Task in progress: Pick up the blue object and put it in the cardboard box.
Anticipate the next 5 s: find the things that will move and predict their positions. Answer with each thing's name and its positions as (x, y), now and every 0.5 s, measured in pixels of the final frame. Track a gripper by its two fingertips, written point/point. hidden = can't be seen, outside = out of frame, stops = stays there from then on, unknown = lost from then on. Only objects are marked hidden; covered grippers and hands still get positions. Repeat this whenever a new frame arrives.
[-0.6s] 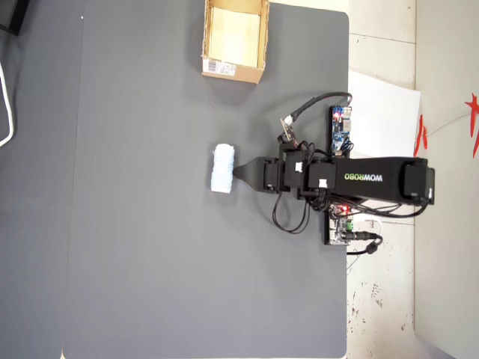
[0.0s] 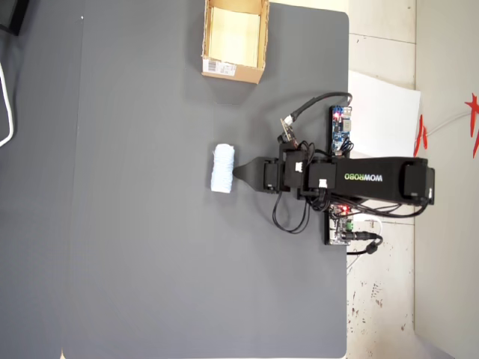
light blue twine spool: (222, 168) (222, 168) (222, 168) (222, 168) (222, 168) (222, 168) (221, 165) (219, 161) (212, 139) (213, 41) (218, 36)
black robot gripper: (233, 173)/(235, 173) (233, 173)/(235, 173) (233, 173)/(235, 173) (230, 172)/(235, 173) (222, 172)/(236, 172) (215, 171)/(236, 171) (210, 167)/(233, 168) (206, 162)/(228, 163) (201, 137)/(220, 142) (205, 26)/(218, 49) (206, 24)/(217, 50)

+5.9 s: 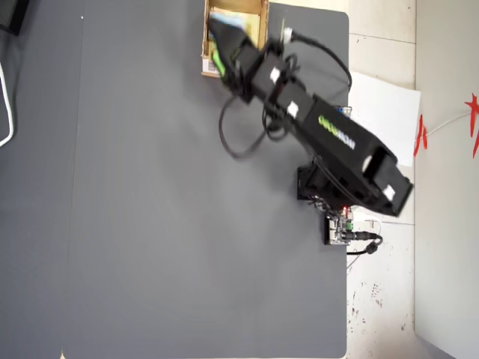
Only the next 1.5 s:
black robot gripper: (209, 21)/(216, 52) (210, 146)/(213, 147) (229, 175)/(231, 175) (231, 176)/(234, 176)

